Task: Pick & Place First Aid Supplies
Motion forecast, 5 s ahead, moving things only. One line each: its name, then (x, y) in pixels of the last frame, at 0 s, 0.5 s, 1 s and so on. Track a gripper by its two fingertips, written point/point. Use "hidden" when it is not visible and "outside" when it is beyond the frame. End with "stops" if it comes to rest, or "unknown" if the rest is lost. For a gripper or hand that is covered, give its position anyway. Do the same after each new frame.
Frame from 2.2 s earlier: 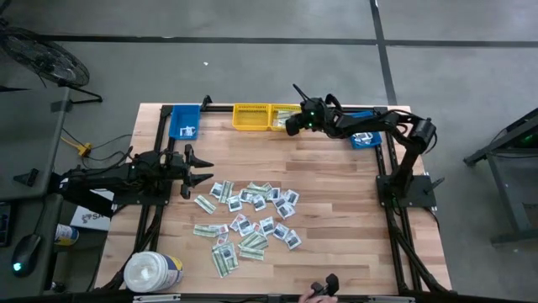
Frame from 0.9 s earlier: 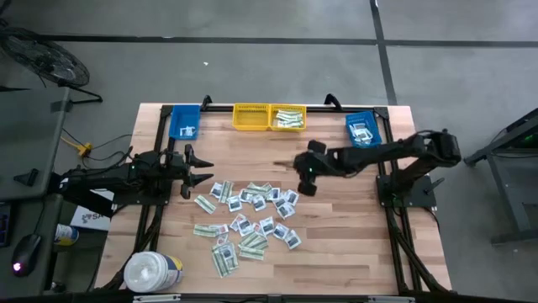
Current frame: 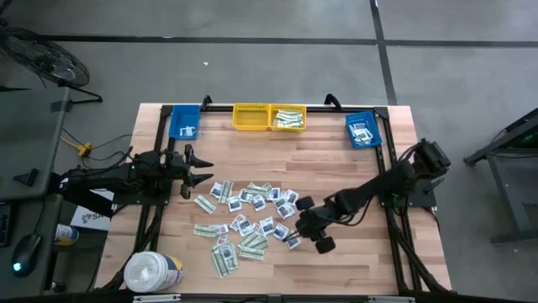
white square wipe packet: (292, 239) (292, 239) (292, 238) (293, 238) hidden hidden hidden hidden hidden hidden (363, 135)
robot's right gripper: (303, 238)/(299, 230) (300, 245)/(294, 236) (301, 247)/(294, 238) (306, 243)/(302, 236) (305, 241)/(304, 237) (309, 234)/(309, 234) (329, 199)/(329, 198) (349, 164)/(350, 163) (364, 142)/(365, 142) (370, 135)/(370, 135) (364, 136)/(365, 135)

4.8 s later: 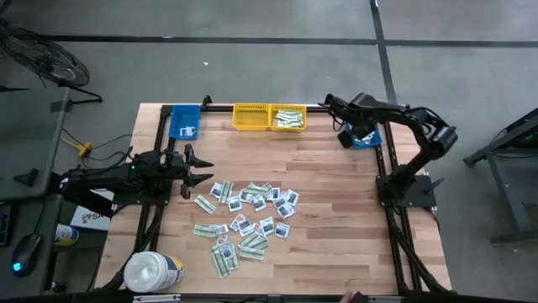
robot's right gripper: (367, 135)/(368, 134) (362, 137)/(365, 135) (346, 141)/(351, 137) (312, 168)/(314, 161) (299, 185)/(299, 178) (298, 200)/(296, 193) (299, 199)/(295, 194) (299, 201)/(294, 196) (302, 202)/(299, 199) (304, 198)/(304, 198) (325, 183)/(325, 183)

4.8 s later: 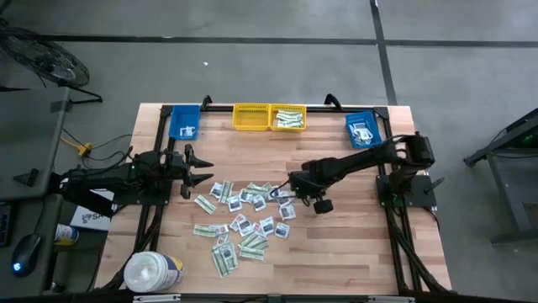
robot's right gripper: (313, 192)/(313, 192) (336, 169)/(336, 169) (349, 153)/(349, 153) (362, 138)/(362, 138) (367, 138)/(368, 137) (360, 139)/(365, 137) (324, 155)/(327, 151) (298, 183)/(298, 178) (291, 192)/(291, 187) (287, 192)/(286, 186) (285, 193)/(283, 187)

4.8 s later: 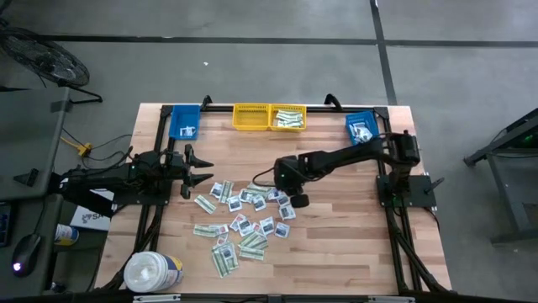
robot's right gripper: (285, 192)/(284, 186) (287, 195)/(285, 189) (285, 195)/(284, 190) (286, 194)/(286, 194) (294, 192)/(294, 192) (312, 179)/(312, 179) (336, 156)/(336, 156) (358, 138)/(358, 138) (372, 130)/(372, 130) (365, 137)/(366, 137) (355, 138)/(364, 134)

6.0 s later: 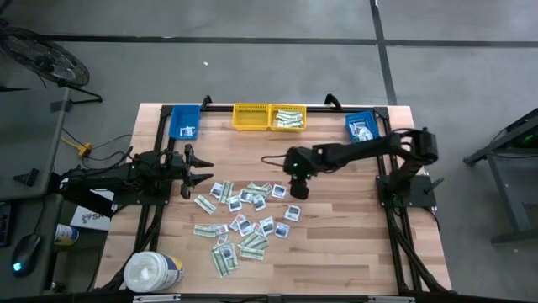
white square wipe packet: (279, 192) (279, 192) (279, 192) (279, 192) (278, 189) (277, 187) hidden hidden hidden (254, 173) (248, 167)
robot's left gripper: (214, 166)/(214, 175) (214, 166)/(214, 175) (214, 166)/(214, 175) (214, 166)/(214, 175) (214, 166)/(214, 175) (214, 166)/(214, 175) (214, 166)/(214, 175) (214, 166)/(214, 175) (214, 166)/(214, 175) (212, 152)/(213, 159) (227, 160)/(228, 169)
robot's right gripper: (289, 184)/(291, 175) (283, 192)/(285, 183) (284, 192)/(286, 184) (284, 190)/(287, 181) (284, 194)/(286, 186) (286, 193)/(286, 190) (288, 186)/(288, 186) (284, 172)/(284, 172) (273, 169)/(273, 169) (258, 168)/(258, 168) (254, 164)/(254, 164)

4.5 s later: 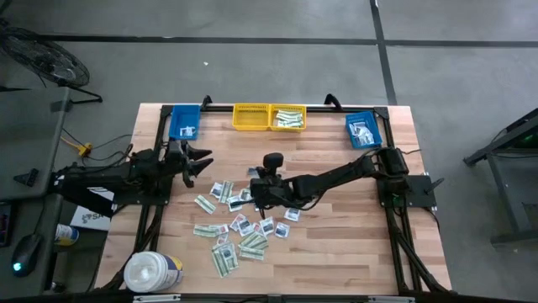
white square wipe packet: (254, 173) (248, 167) (248, 166) (247, 165) (247, 163) (248, 161) hidden hidden (192, 126) hidden hidden
robot's left gripper: (212, 152)/(213, 159) (227, 160)/(228, 169) (244, 164)/(244, 173) (249, 164)/(250, 168) (249, 166)/(249, 166) (242, 148)/(242, 148) (220, 122)/(220, 122) (203, 126)/(203, 126) (190, 125)/(190, 125) (187, 128)/(188, 128) (186, 127)/(192, 127)
robot's right gripper: (258, 168)/(258, 168) (254, 164)/(254, 164) (254, 162)/(254, 162) (254, 162)/(254, 162) (254, 162)/(254, 162) (262, 157)/(266, 149) (279, 155)/(284, 145) stops

